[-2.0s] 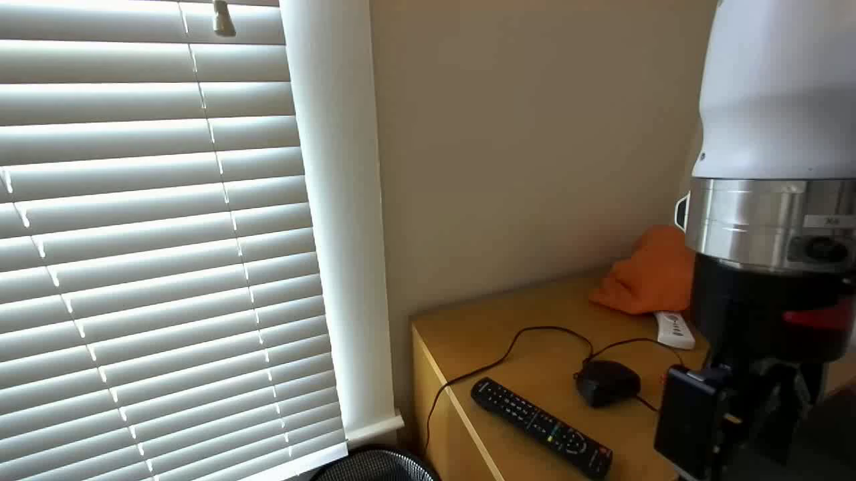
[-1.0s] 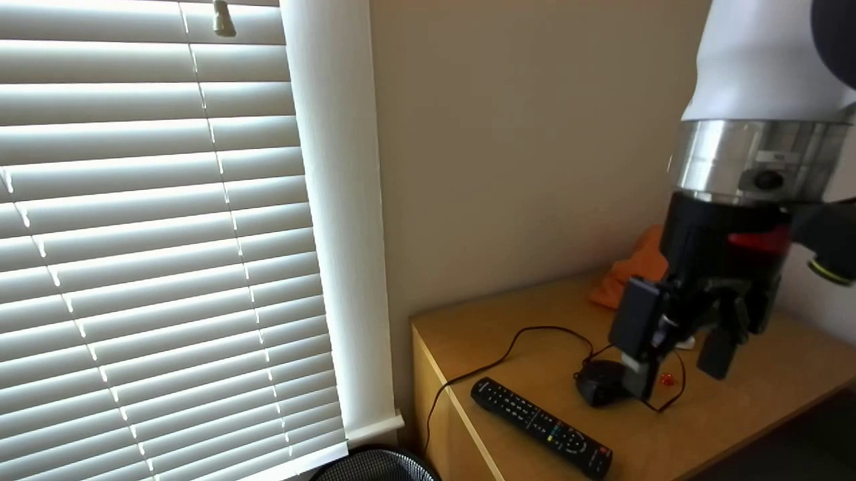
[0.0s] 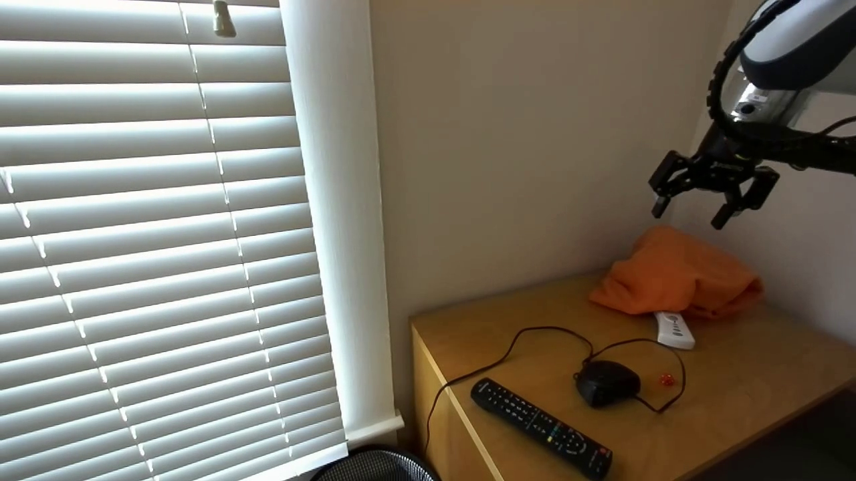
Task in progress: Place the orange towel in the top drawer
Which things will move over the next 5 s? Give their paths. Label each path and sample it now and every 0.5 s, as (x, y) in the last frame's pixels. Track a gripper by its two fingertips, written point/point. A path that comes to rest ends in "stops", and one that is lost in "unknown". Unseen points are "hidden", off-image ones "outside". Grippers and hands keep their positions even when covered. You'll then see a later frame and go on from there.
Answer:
gripper: (713, 227)/(658, 218) (753, 242)/(697, 230) (743, 254)/(692, 242) (743, 252)/(691, 239) (719, 270)/(671, 260) (696, 268)/(652, 260) (699, 266)/(657, 260) (707, 282)/(664, 276) (697, 287)/(666, 282) (689, 286)/(676, 284) (680, 278)/(670, 275)

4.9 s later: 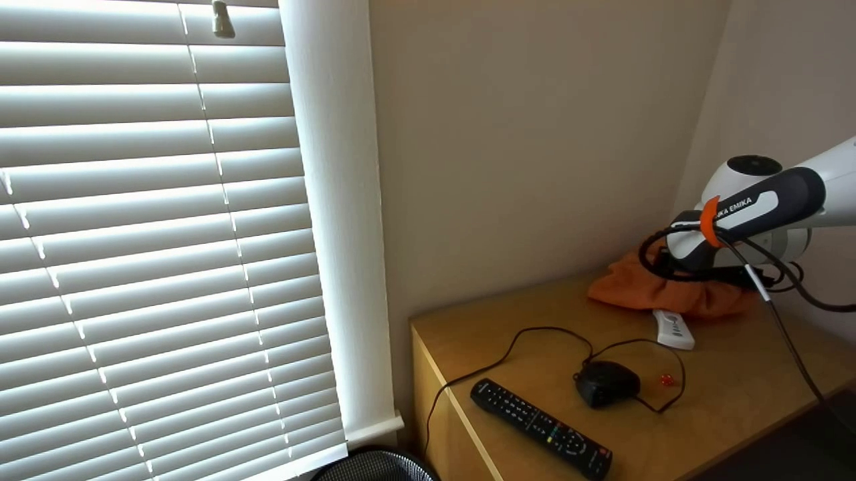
orange towel: (670, 279) (659, 270) (653, 243) (653, 212) (660, 191) (672, 163) (697, 142) (761, 200) (803, 276) (814, 333) (816, 369)
gripper: (685, 284)/(674, 281) (671, 252)/(661, 248) (672, 201)/(662, 197) (677, 150)/(667, 144) (686, 104)/(677, 97) (712, 66)/(703, 58) (742, 35)/(734, 25) (818, 71)/(804, 63) outside outside outside

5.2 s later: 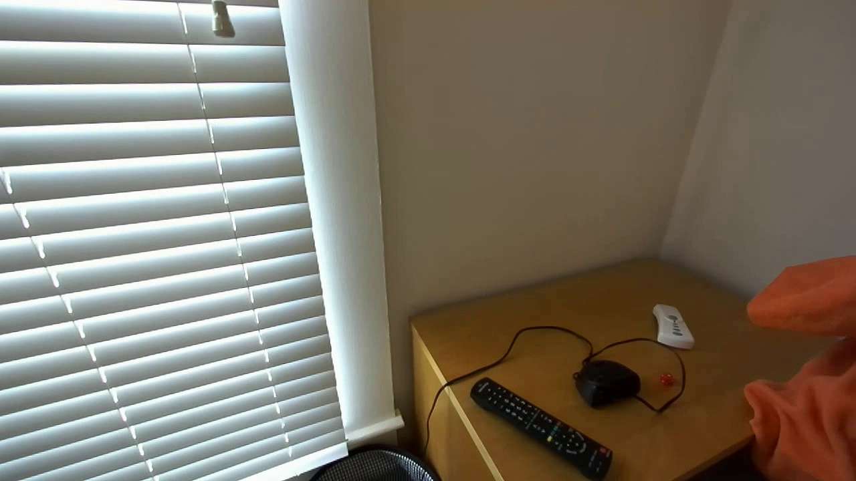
orange towel: (816, 382) (815, 402) (813, 408) (816, 423) (822, 444) (826, 461) (828, 472) (825, 467) (821, 462) (816, 459) (809, 463)

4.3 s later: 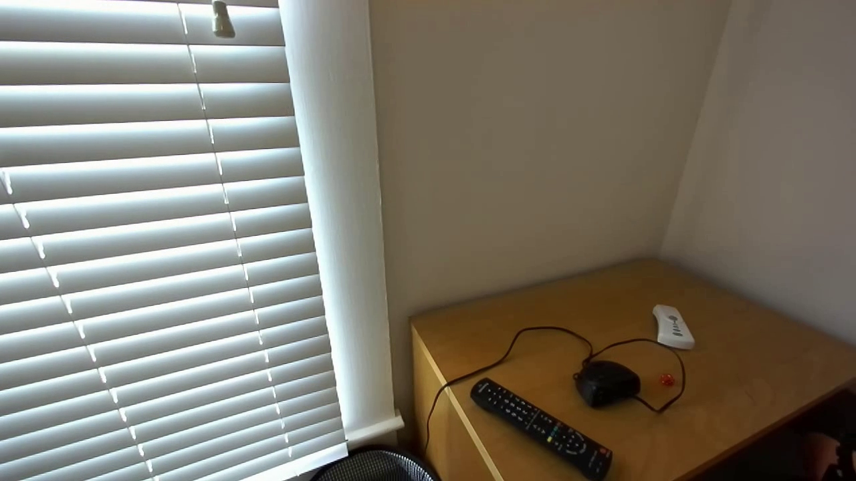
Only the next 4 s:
orange towel: (819, 458) (812, 462) (805, 465) (799, 470) (796, 474) (794, 476) hidden hidden hidden
gripper: outside outside outside outside outside outside/(789, 473) outside/(848, 444) outside outside

